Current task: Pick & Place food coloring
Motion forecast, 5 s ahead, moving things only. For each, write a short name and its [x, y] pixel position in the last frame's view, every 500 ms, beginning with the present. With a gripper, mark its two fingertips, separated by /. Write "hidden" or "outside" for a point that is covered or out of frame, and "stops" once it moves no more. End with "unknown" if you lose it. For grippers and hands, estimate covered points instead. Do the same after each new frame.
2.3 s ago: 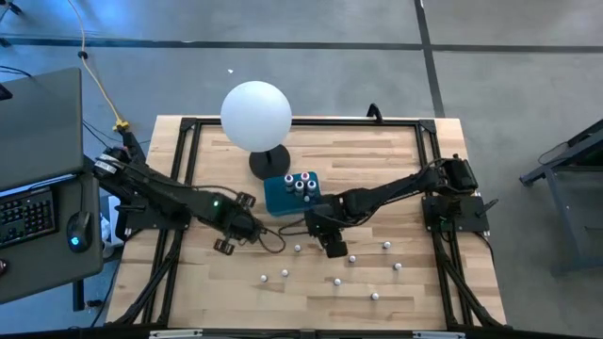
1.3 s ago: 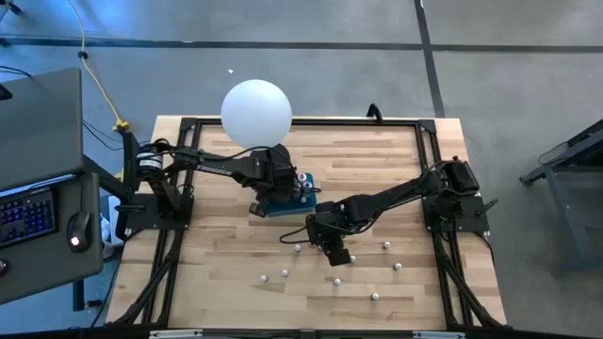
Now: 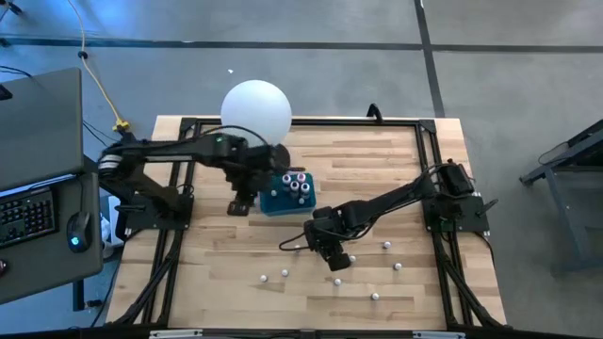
robot's left gripper: [256, 197]/[254, 206] [246, 203]/[245, 212] stops
robot's right gripper: [323, 251]/[320, 243] [321, 256]/[319, 249] [314, 245]/[314, 241] [295, 203]/[295, 198] [306, 204]/[306, 199] [306, 209]/[304, 200] [299, 247]/[295, 237] [298, 260]/[293, 250] [303, 254]/[299, 244] [302, 258]/[299, 252] [296, 226]/[295, 222]

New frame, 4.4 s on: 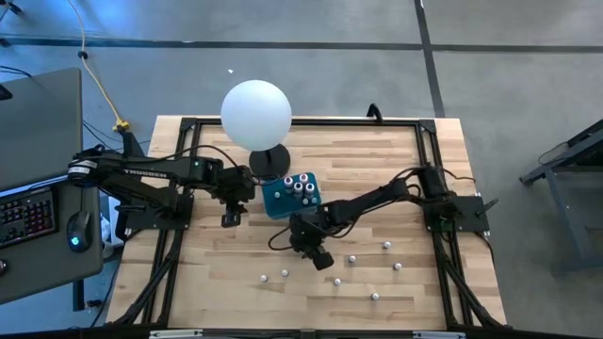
robot's right gripper: [302, 258]/[298, 250] [300, 239]/[298, 235] [294, 203]/[294, 198] [296, 206]/[294, 197] [342, 236]/[341, 227] [355, 266]/[354, 254] [351, 269]/[351, 257] [350, 262]/[350, 256] [310, 209]/[310, 204] [309, 205]/[309, 199] [324, 210]/[323, 203]

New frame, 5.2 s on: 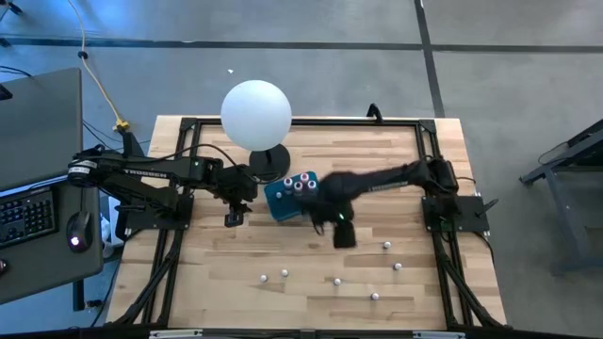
robot's left gripper: [252, 202]/[252, 211] [252, 202]/[252, 211] [259, 200]/[259, 209] [263, 200]/[262, 209] [263, 200]/[262, 209] [263, 200]/[262, 209] [263, 200]/[262, 209] [262, 200]/[261, 209] [260, 201]/[259, 210] [258, 239]/[255, 249] [264, 259]/[260, 269]
robot's right gripper: [348, 230]/[348, 223] [383, 242]/[384, 232] [386, 249]/[388, 241] [380, 247]/[382, 239] [383, 249]/[384, 240] [384, 248]/[385, 243] [333, 218]/[333, 213] [312, 201]/[311, 196] [311, 203]/[310, 193] [326, 218]/[324, 209] [323, 229]/[322, 222]

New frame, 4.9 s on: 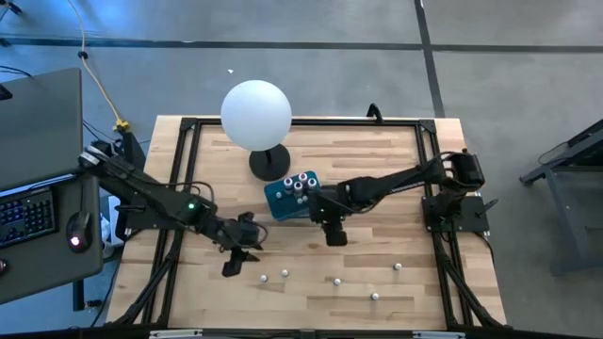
robot's left gripper: [262, 251]/[259, 261] [268, 271]/[264, 281] [266, 273]/[262, 282] [270, 275]/[266, 283] [270, 273]/[269, 276] [290, 226]/[288, 230] [288, 194]/[288, 198] [290, 198]/[290, 202] [290, 198]/[290, 202] [290, 198]/[289, 206] [287, 208]/[286, 219]
robot's right gripper: [322, 227]/[321, 219] [322, 235]/[320, 227] [321, 235]/[319, 227] [319, 234]/[318, 226] [321, 235]/[320, 227] [338, 239]/[339, 233] [344, 249]/[344, 243] [336, 250]/[336, 244] [330, 248]/[330, 242] [330, 252]/[330, 246] [329, 257]/[328, 251]

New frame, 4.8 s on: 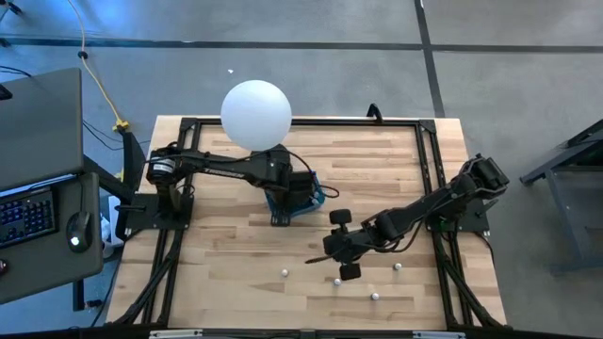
small white-capped bottle: [337, 282] [337, 282] hidden hidden hidden hidden hidden [285, 199] stops
robot's left gripper: [287, 201]/[287, 211] [275, 224]/[274, 237] [255, 245]/[257, 258] [250, 253]/[253, 266] [251, 253]/[254, 266] [253, 252]/[256, 265] [253, 251]/[256, 264] [254, 251]/[257, 264] [260, 246]/[262, 259] [286, 261]/[282, 273] [287, 267]/[282, 277]
robot's right gripper: [327, 251]/[326, 245] [336, 272]/[333, 262] [340, 289]/[336, 276] [334, 286]/[331, 277] [316, 264]/[314, 259] [292, 202]/[292, 197] [294, 201]/[294, 194] [292, 216]/[292, 206] [336, 248]/[335, 238] [349, 272]/[347, 263] [347, 269]/[344, 261]

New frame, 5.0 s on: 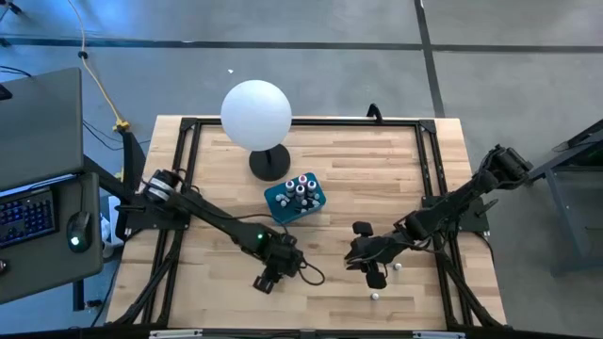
small white-capped bottle: hidden hidden [280, 269] hidden hidden hidden [289, 206] stops
robot's left gripper: [287, 267]/[282, 277] [289, 269]/[284, 278] [287, 251]/[284, 254] [291, 211]/[289, 215] [293, 198]/[292, 204] [286, 204]/[284, 214] [275, 229]/[270, 241] [269, 235]/[266, 245] stops
robot's right gripper: [347, 269]/[344, 261] [347, 269]/[344, 261] [346, 269]/[344, 260] [346, 269]/[344, 260] [346, 269]/[344, 260] [344, 263]/[342, 254] [357, 279]/[355, 271] [384, 274]/[382, 266] [395, 270]/[393, 262] stops

